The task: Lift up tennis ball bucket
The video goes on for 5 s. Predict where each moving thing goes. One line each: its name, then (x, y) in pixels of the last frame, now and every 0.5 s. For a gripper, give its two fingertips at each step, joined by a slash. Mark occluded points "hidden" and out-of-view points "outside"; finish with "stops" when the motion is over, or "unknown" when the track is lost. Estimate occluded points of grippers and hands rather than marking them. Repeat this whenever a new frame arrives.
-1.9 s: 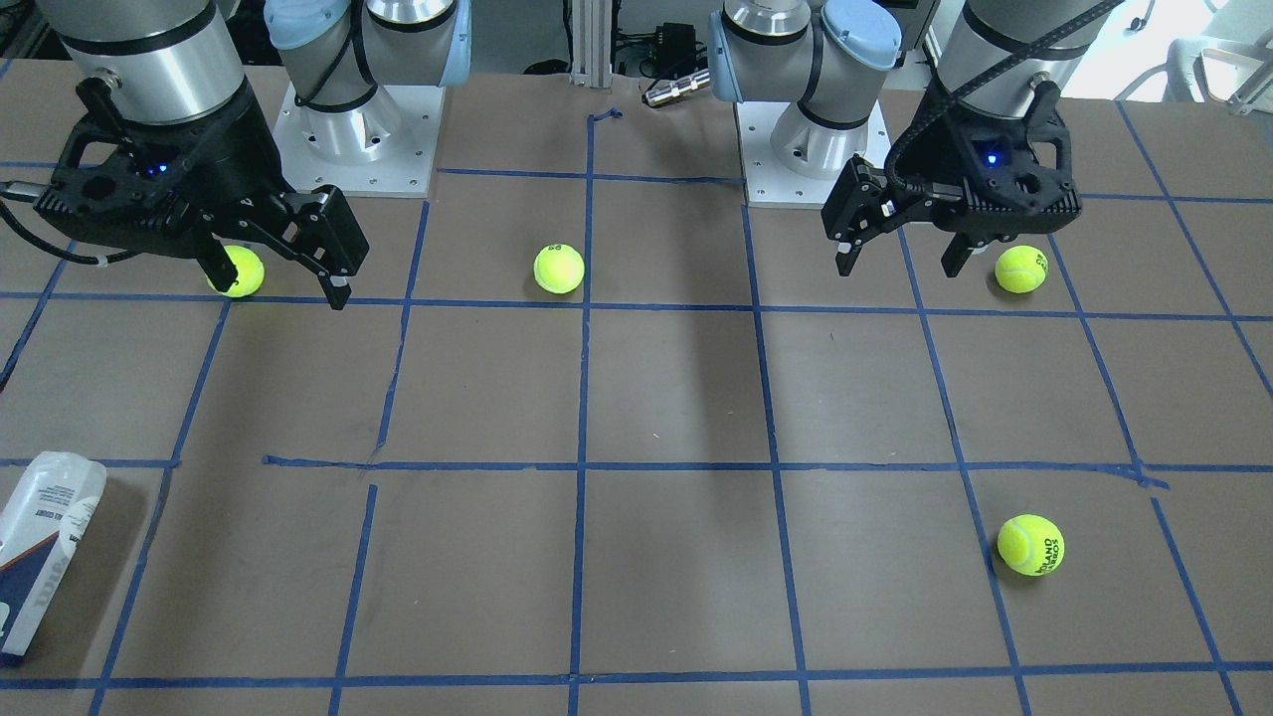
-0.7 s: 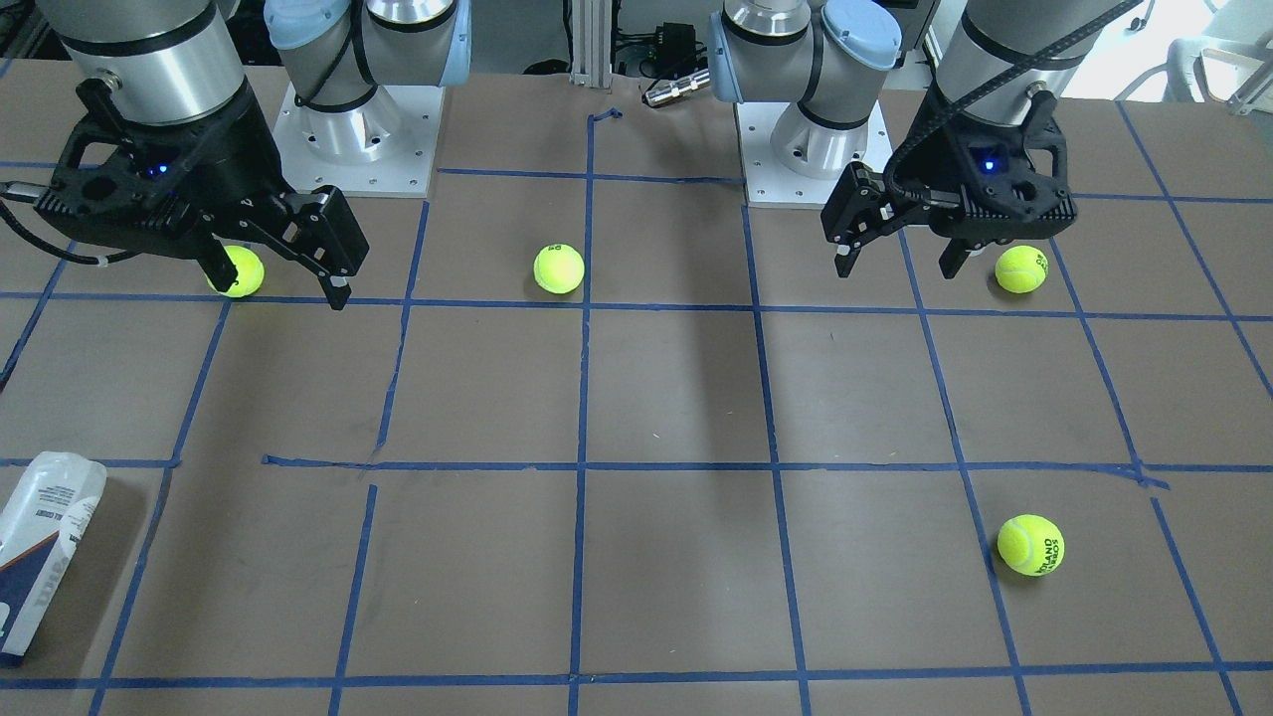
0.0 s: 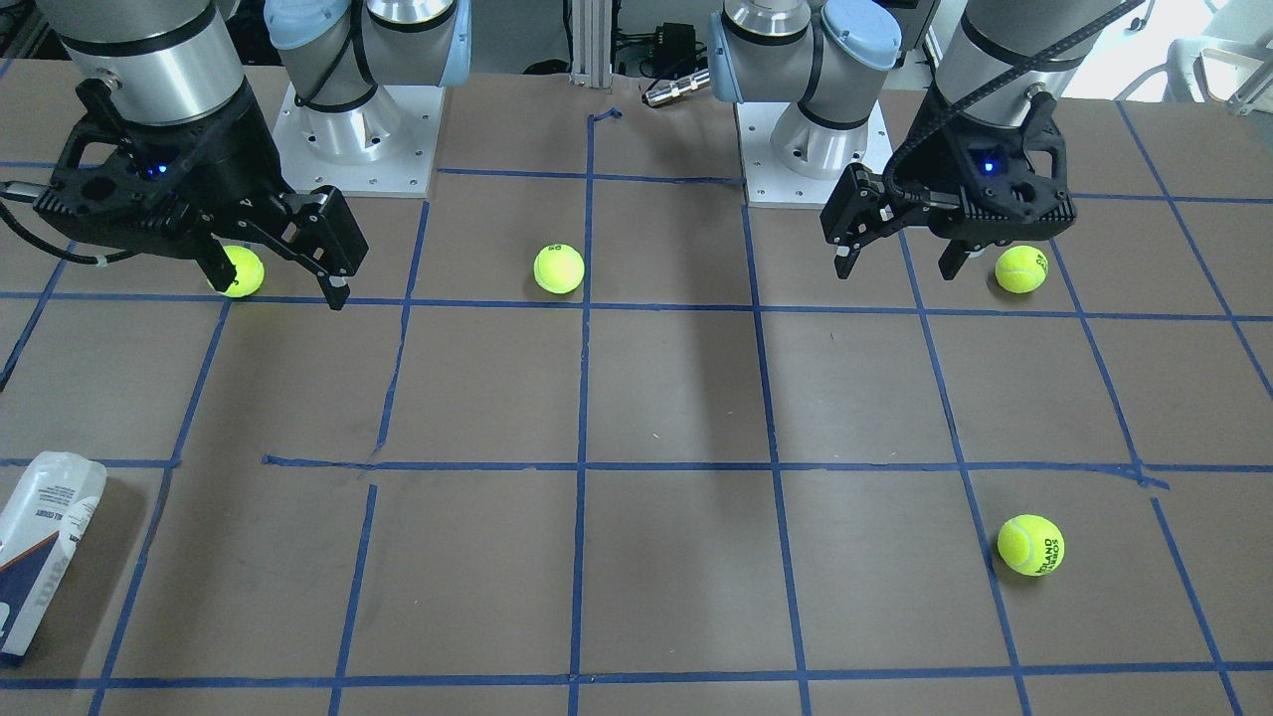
white and blue tennis ball can: (34, 555) (34, 555) (34, 555) (34, 555) (34, 555) (34, 555) (35, 556) (40, 562) (46, 567) (183, 574) (377, 583)
robot's right gripper: (338, 302)/(233, 285) (336, 306)/(232, 289) (230, 369)/(132, 341) (117, 458)/(27, 434) (61, 522)/outside (59, 549)/outside (83, 558)/(3, 549) (72, 563)/(8, 556) (73, 567)/(7, 564) (205, 567)/(132, 579) (411, 543)/(346, 569)

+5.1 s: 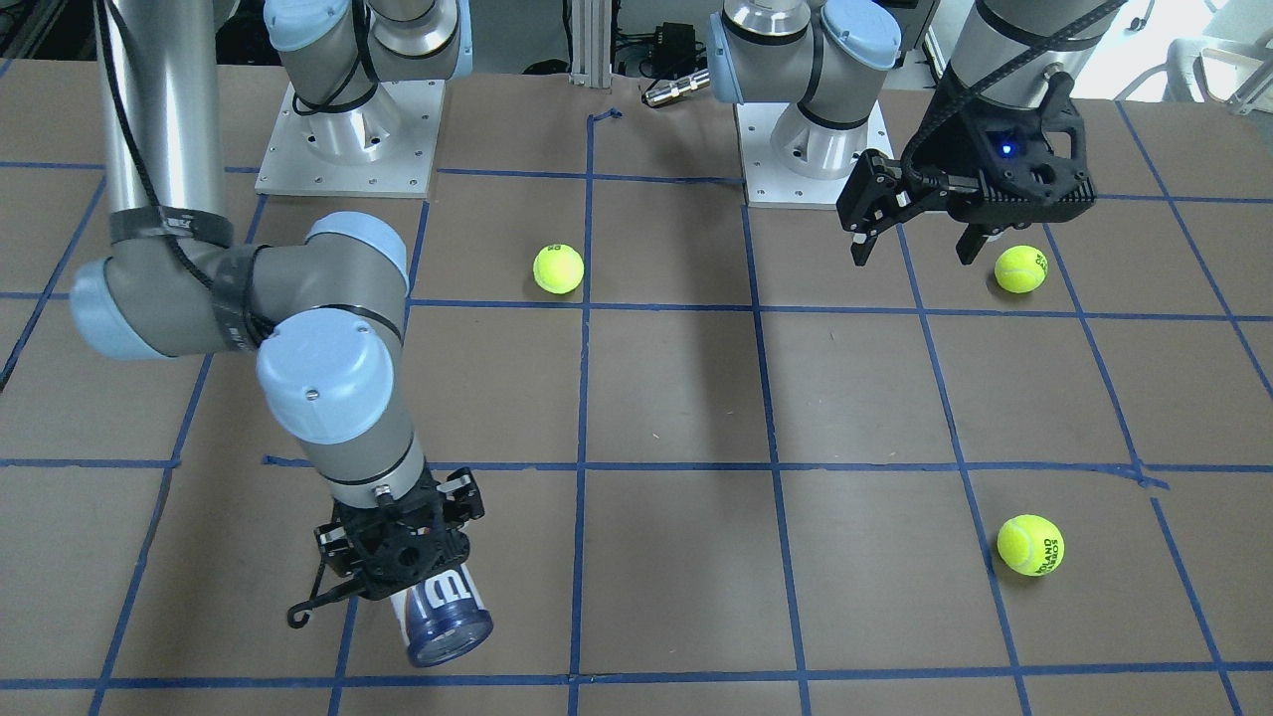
white and blue tennis ball can: (426, 585) (530, 556) (631, 530) (668, 538) (690, 545) (690, 547) (689, 539) (688, 531) stops
robot's left gripper: (957, 259)/(861, 261) (983, 261)/(888, 265) (1028, 265)/(934, 267) (1027, 264)/(936, 264) (1022, 267)/(930, 266) (1015, 269)/(924, 268) (1014, 271)/(925, 270) (964, 323)/(883, 314) (893, 421)/(825, 405) (848, 477)/(790, 461) (811, 509)/(762, 497)
robot's right gripper: (454, 539)/(392, 567) (584, 527)/(543, 570) (643, 512)/(618, 560) (681, 517)/(681, 570) (682, 531)/(693, 583) (674, 524)/(690, 589) (627, 496)/(636, 570) (424, 417)/(385, 504) (333, 318)/(250, 393) (352, 293)/(228, 325) (372, 244)/(255, 251)

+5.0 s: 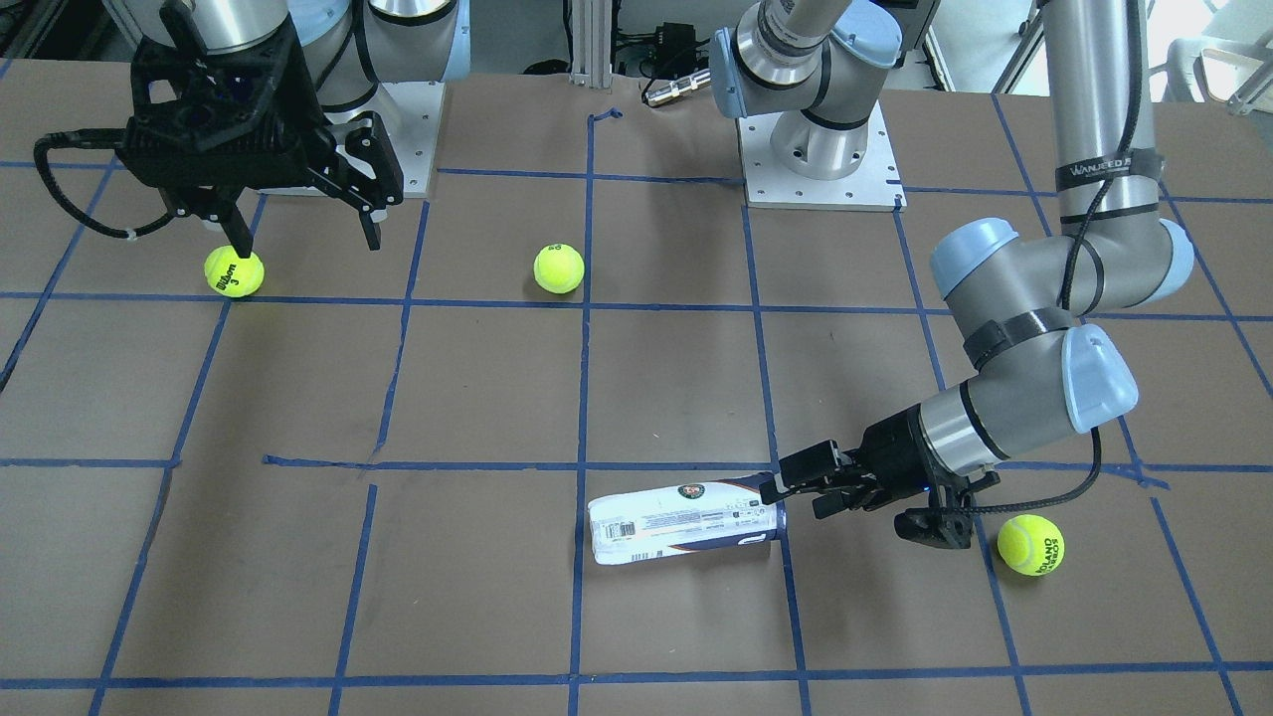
white and blue tennis ball can: (686, 521) (686, 520) (686, 519) (684, 519) (686, 521) (721, 537) (735, 544) (730, 544) (737, 546) stops
robot's left gripper: (812, 509)/(762, 496) (785, 514)/(742, 504) (773, 503)/(732, 495) (757, 495)/(721, 490) (740, 497)/(724, 497) (756, 527)/(754, 527) (742, 534)/(742, 534) (721, 518)/(721, 518) (715, 524)/(715, 524) (733, 523)/(686, 518) (772, 489)/(677, 478)
robot's right gripper: (371, 245)/(253, 252) (385, 220)/(274, 216) stops

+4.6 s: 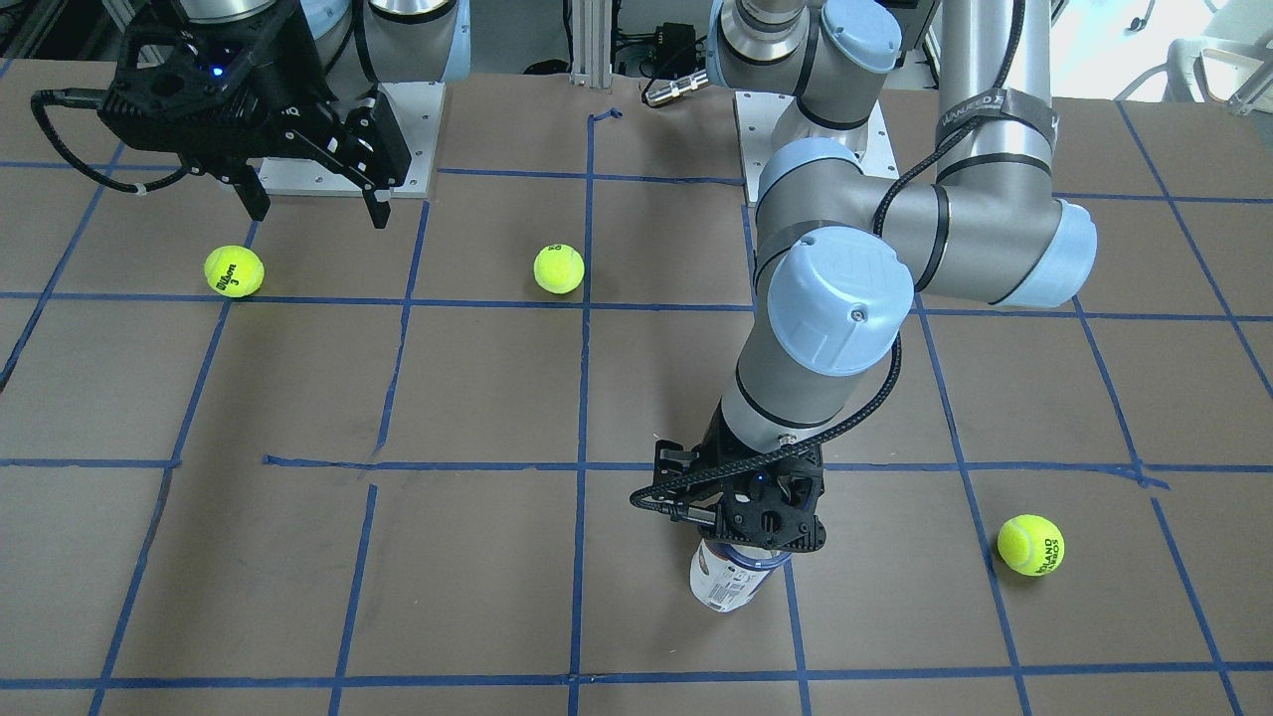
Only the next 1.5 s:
robot's left gripper: (739, 522)/(681, 515) (778, 478)/(681, 467) (844, 393)/(738, 387) (872, 342)/(770, 332)

